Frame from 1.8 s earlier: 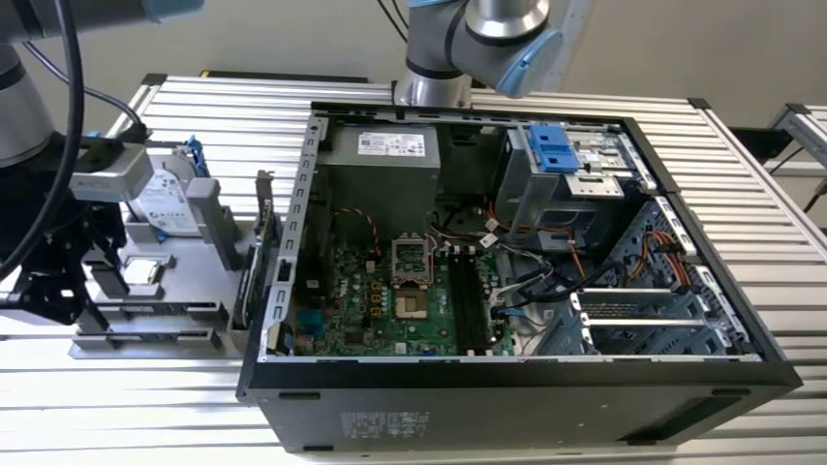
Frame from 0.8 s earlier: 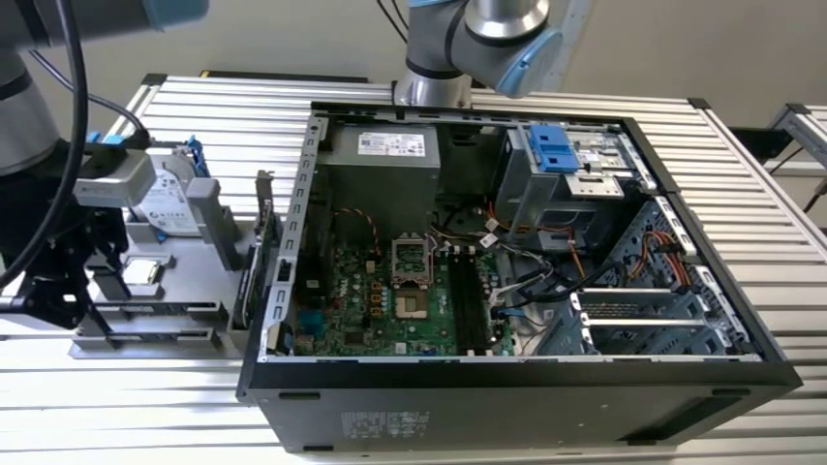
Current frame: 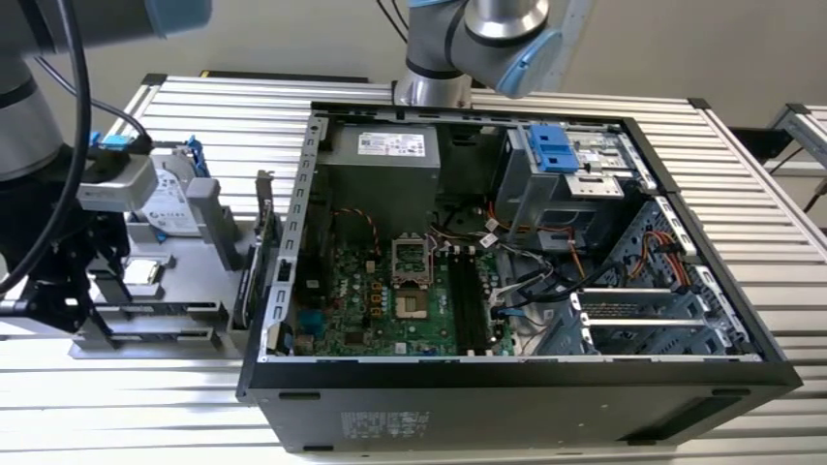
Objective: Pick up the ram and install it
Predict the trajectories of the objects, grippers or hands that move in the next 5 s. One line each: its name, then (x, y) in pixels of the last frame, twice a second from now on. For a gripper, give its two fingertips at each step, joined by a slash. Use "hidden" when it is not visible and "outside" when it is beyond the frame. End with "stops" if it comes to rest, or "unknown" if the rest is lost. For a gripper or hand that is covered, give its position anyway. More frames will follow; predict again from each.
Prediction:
gripper: (82, 353)/(128, 280) (83, 355)/(129, 282) (86, 356)/(130, 284) (89, 358)/(132, 286) (90, 358)/(133, 286) (98, 352)/(137, 280) (103, 350)/(140, 278) (106, 351)/(142, 278) stops

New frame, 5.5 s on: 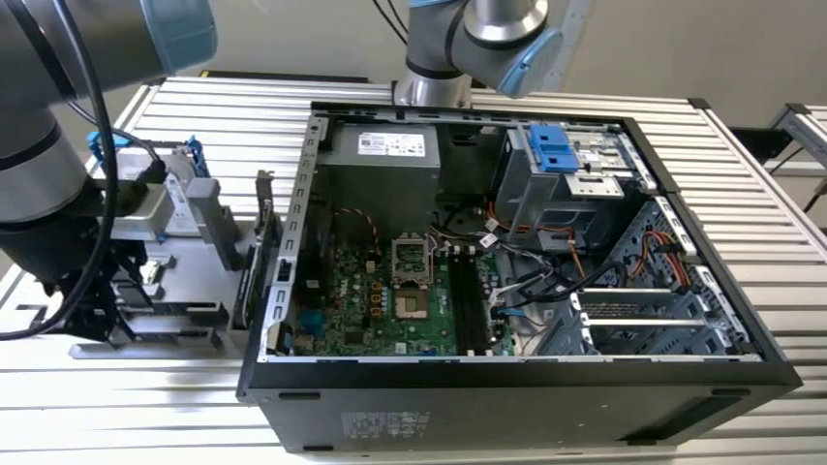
gripper: (112, 356)/(146, 284) (114, 357)/(147, 286) (115, 359)/(149, 288) (117, 360)/(150, 290) (120, 362)/(152, 291) (122, 363)/(153, 293) (124, 364)/(155, 294) stops

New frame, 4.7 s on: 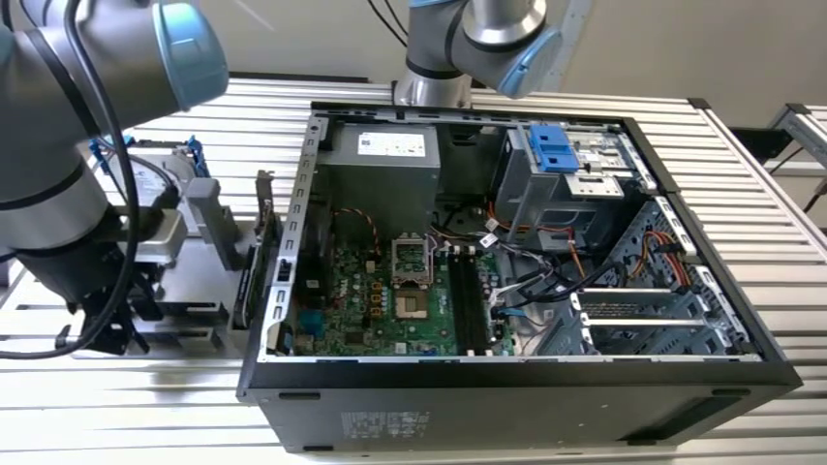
gripper: (128, 367)/(158, 298) (129, 368)/(158, 299) (129, 369)/(159, 299) (129, 369)/(159, 299) (147, 342)/(150, 333) stops

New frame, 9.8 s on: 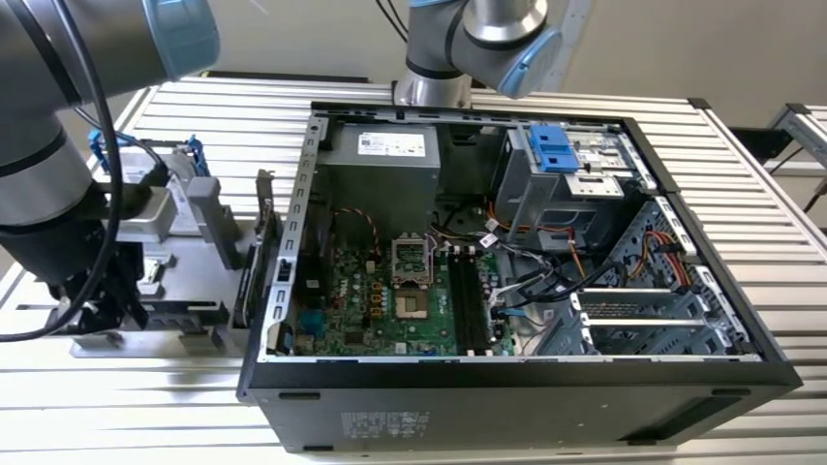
gripper: (139, 326)/(139, 326) (138, 325)/(138, 325) (136, 323)/(136, 323) (135, 322)/(135, 322) (134, 321)/(134, 321) (133, 319)/(133, 319) (132, 318)/(132, 318) (130, 316)/(130, 316) stops

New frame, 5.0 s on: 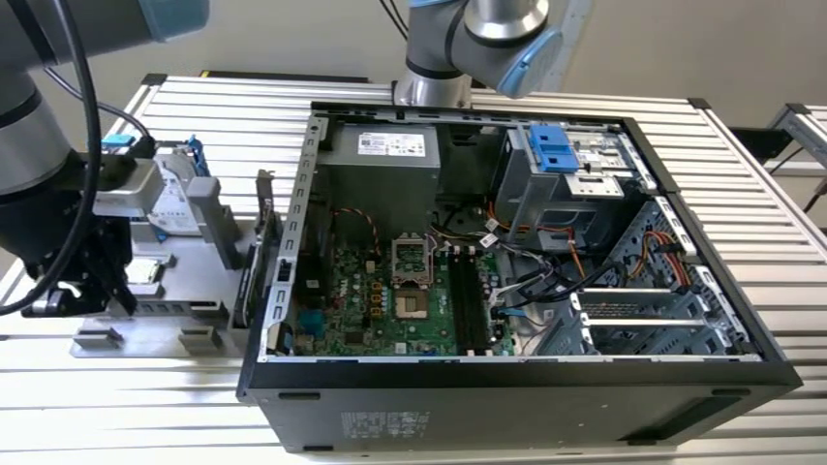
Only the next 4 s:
gripper: (126, 312)/(126, 312) (125, 310)/(125, 310) (123, 309)/(123, 309) (122, 307)/(122, 307) (121, 305)/(121, 305) (119, 304)/(119, 304) (117, 302)/(117, 302) stops

